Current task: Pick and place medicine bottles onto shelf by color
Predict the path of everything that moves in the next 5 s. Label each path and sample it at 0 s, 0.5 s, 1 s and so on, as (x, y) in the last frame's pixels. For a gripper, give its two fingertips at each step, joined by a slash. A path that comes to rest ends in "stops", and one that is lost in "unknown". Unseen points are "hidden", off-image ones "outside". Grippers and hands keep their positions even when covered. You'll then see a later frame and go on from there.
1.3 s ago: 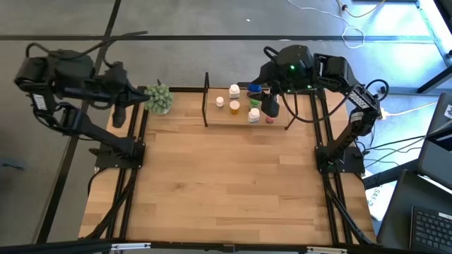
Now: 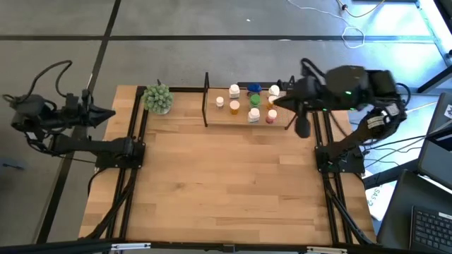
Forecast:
robot's left gripper: (117, 112)/(117, 112) (126, 116)/(126, 116) (134, 121)/(134, 121) (148, 124)/(148, 124) (169, 134)/(169, 134) (176, 140)/(176, 140) (181, 146)/(181, 146) stops
robot's right gripper: (271, 103)/(271, 103) (293, 105)/(293, 105) (304, 110)/(304, 109) (296, 136)/(296, 136) (290, 147)/(290, 147) (292, 146)/(292, 146) (288, 150)/(288, 150) (285, 149)/(284, 148) stops

